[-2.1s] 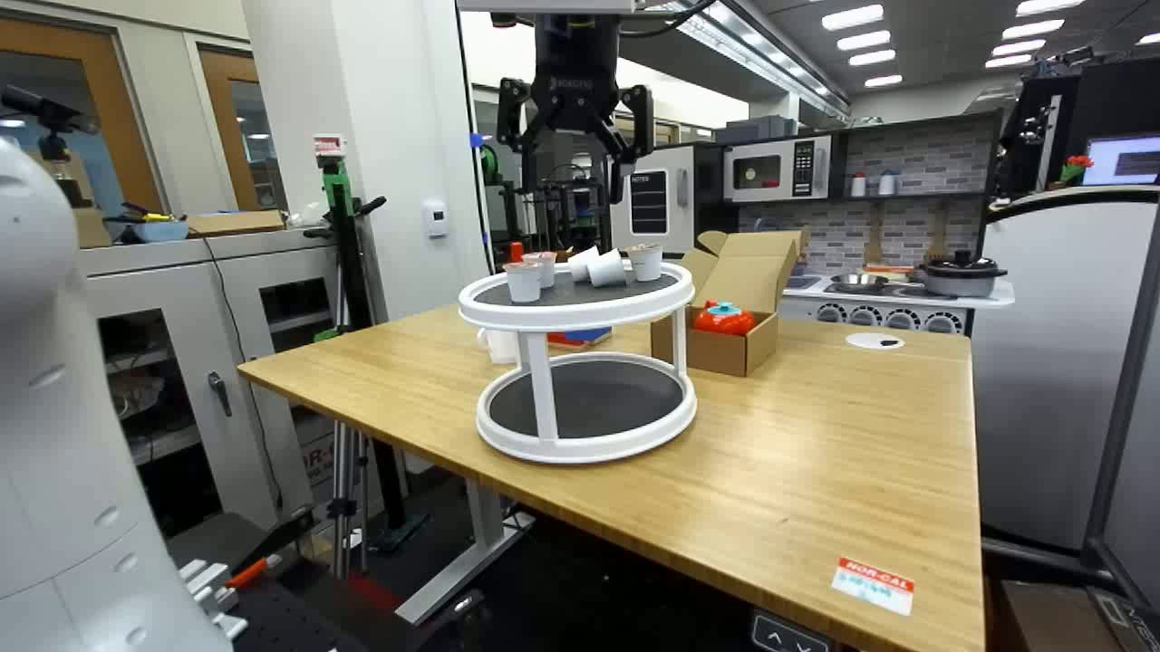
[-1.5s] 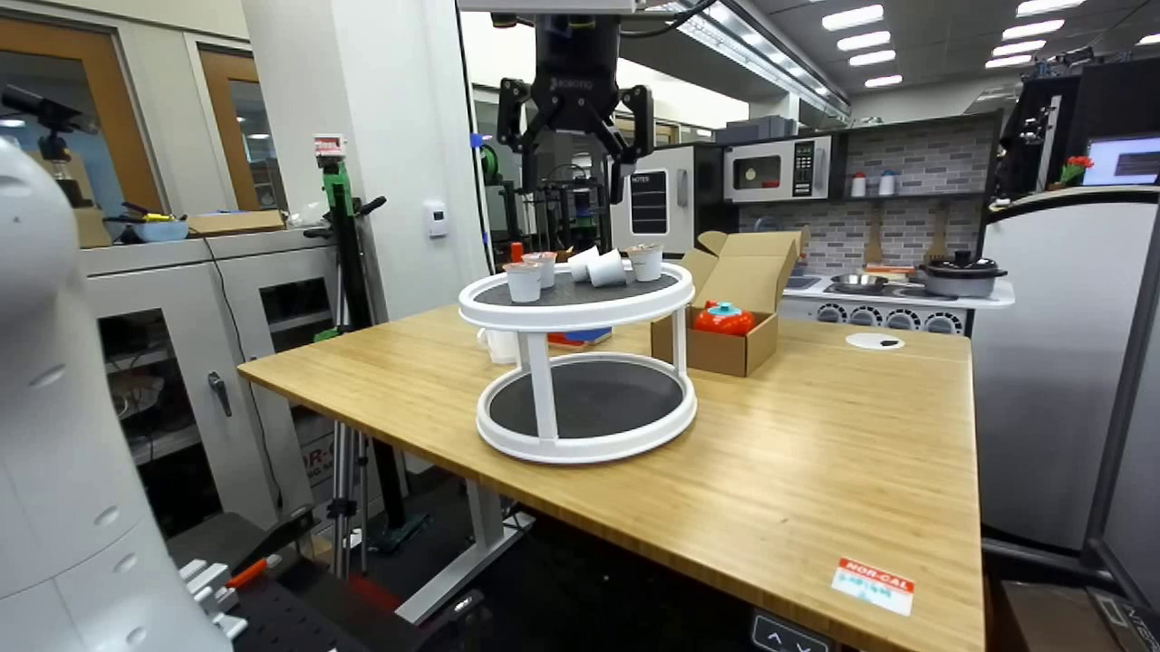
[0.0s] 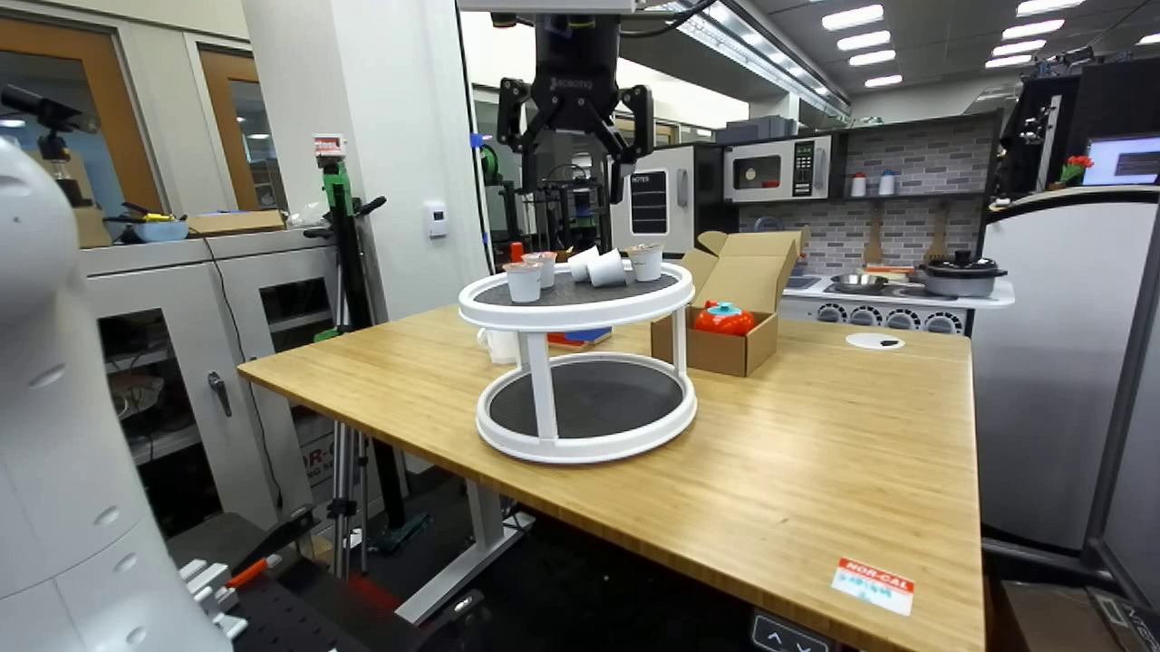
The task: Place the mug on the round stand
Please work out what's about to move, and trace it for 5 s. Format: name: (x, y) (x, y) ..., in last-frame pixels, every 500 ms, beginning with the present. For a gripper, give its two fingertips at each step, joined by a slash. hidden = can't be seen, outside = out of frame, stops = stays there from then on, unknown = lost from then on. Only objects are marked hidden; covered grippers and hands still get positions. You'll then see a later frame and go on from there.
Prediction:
gripper: (610, 202)/(532, 193) (602, 202)/(525, 193) (568, 211)/(493, 207) (480, 211)/(412, 214) (465, 210)/(405, 215) (463, 210)/(403, 214) (443, 219)/(382, 220) (444, 235)/(383, 240) (445, 236)/(385, 242) (447, 232)/(390, 240) (456, 201)/(410, 219)

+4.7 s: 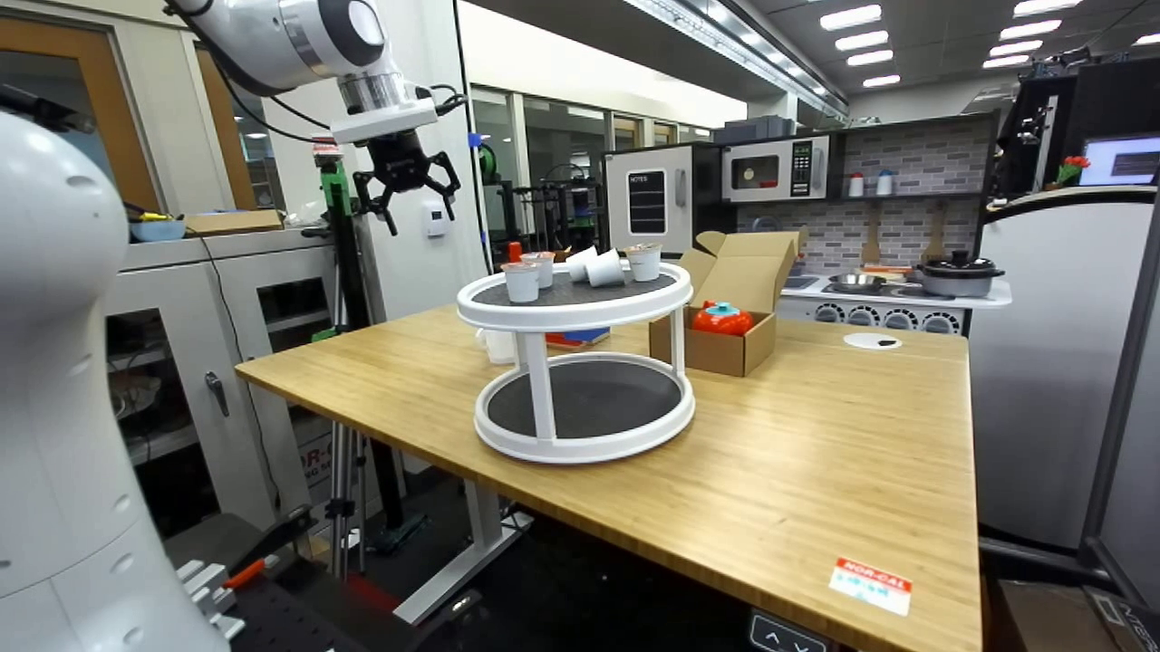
gripper: (450, 221)/(398, 234) (461, 190)/(416, 209) (461, 191)/(417, 210) (462, 174)/(421, 194) (482, 174)/(444, 192) (480, 180)/(442, 196) (488, 184)/(451, 197) (489, 216)/(452, 225) (483, 239)/(447, 246) stops

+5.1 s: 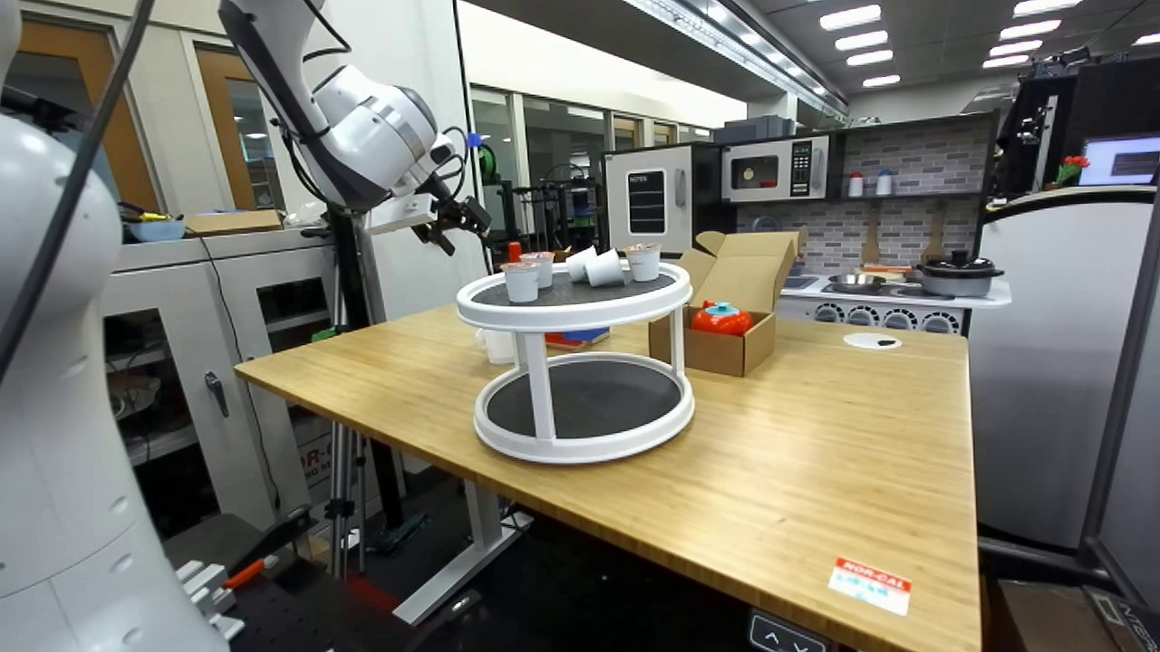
gripper: (488, 245)/(452, 253) (496, 280)/(462, 285) (483, 304)/(450, 304) (482, 305)/(449, 305) (484, 304)/(451, 306) (479, 306)/(447, 310) (484, 325)/(453, 328) (491, 316)/(460, 318) (487, 327)/(456, 329) stops

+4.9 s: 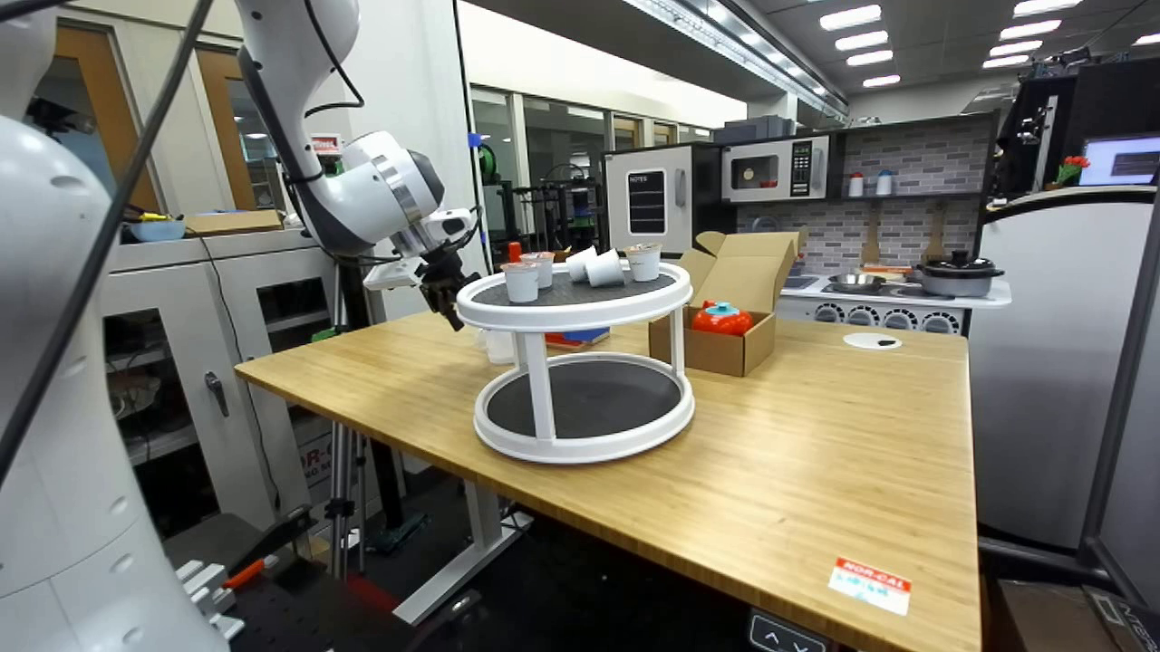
white mug: (502, 339) (502, 339) (502, 339) (502, 339) (502, 339) (502, 338) (502, 337) (496, 333) (483, 302) (471, 277) (454, 252)
gripper: (490, 328)/(460, 329) (492, 335)/(462, 335) (492, 340)/(463, 339) (492, 341)/(463, 340) (493, 341)/(465, 340) (488, 346)/(475, 345) (482, 347)/(479, 347) (478, 346)/(475, 346) (464, 312)/(461, 313) (459, 294)/(455, 294) (434, 265)/(431, 266)

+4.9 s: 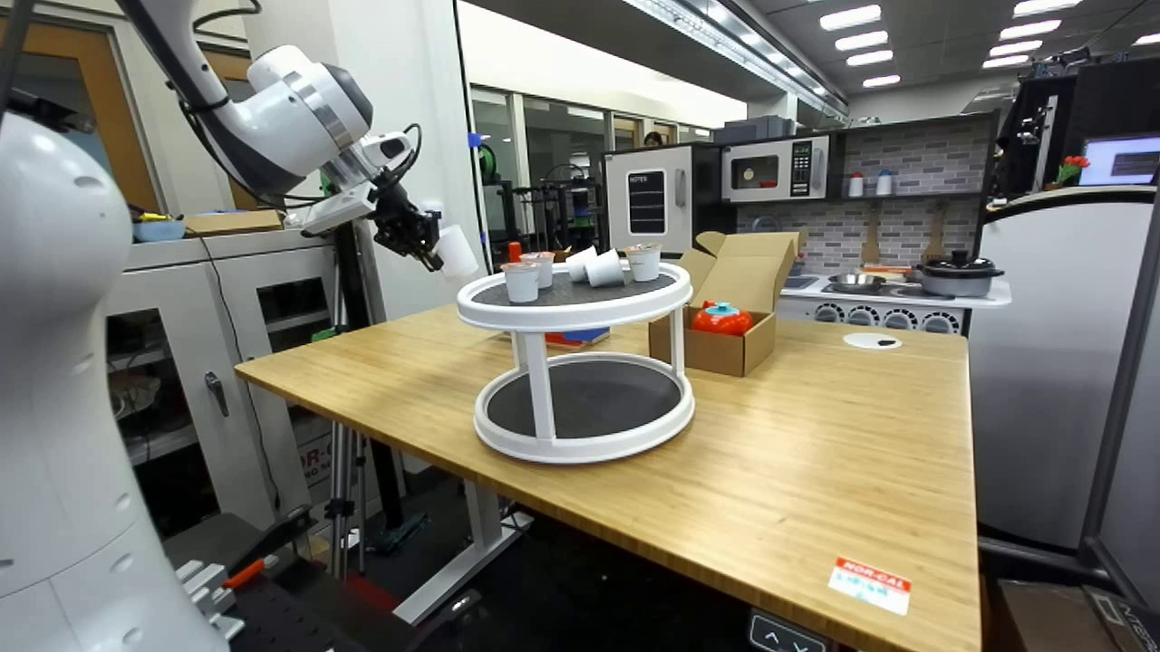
white mug: (453, 255) (459, 229) (464, 203) (471, 180) (500, 188) (514, 199) (509, 225) (504, 228) (530, 199) (562, 177) (590, 196)
gripper: (438, 268)/(434, 269) (417, 237)/(413, 238) (430, 199)/(427, 200) (448, 197)/(445, 199) (469, 207)/(468, 208) (478, 218)/(479, 219) (470, 245)/(472, 245) (465, 248)/(467, 248) (492, 221)/(493, 222) (524, 200)/(526, 201) (558, 212)/(559, 213)

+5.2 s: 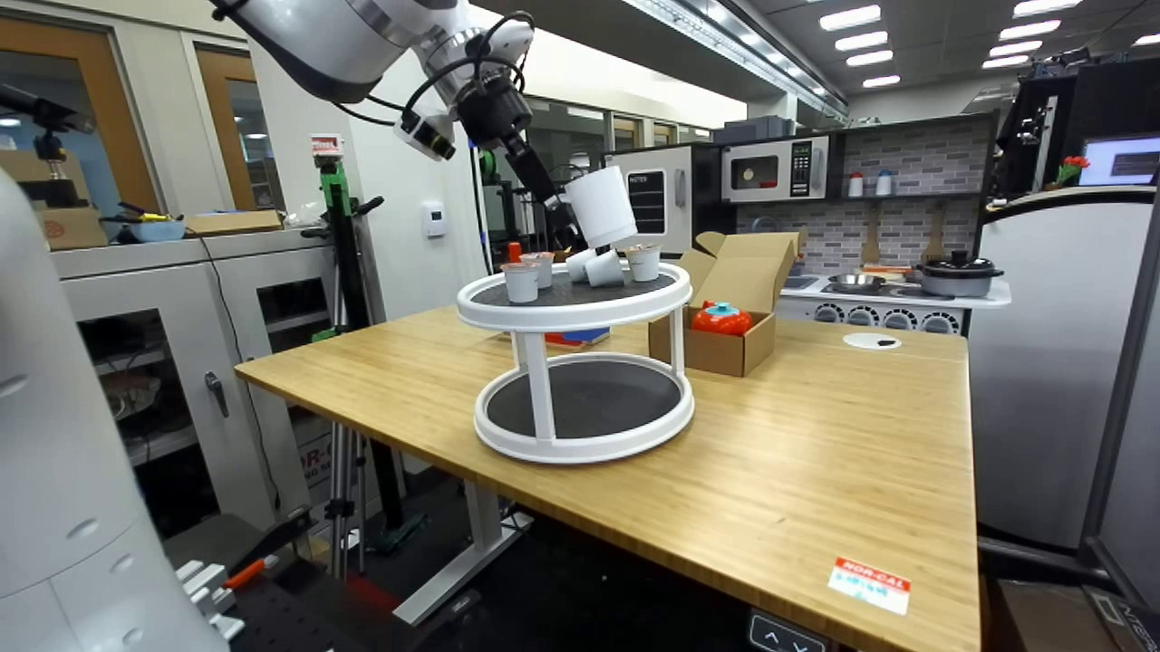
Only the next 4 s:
white mug: (598, 208) (559, 237) (540, 244) (548, 256) stops
gripper: (565, 226)/(565, 226) (526, 251)/(526, 250) (506, 255)/(506, 255) (501, 256)/(503, 253) (496, 253)/(500, 248) (492, 249)/(497, 245) (474, 205)/(461, 208) (439, 204)/(411, 210) (439, 205)/(409, 210)

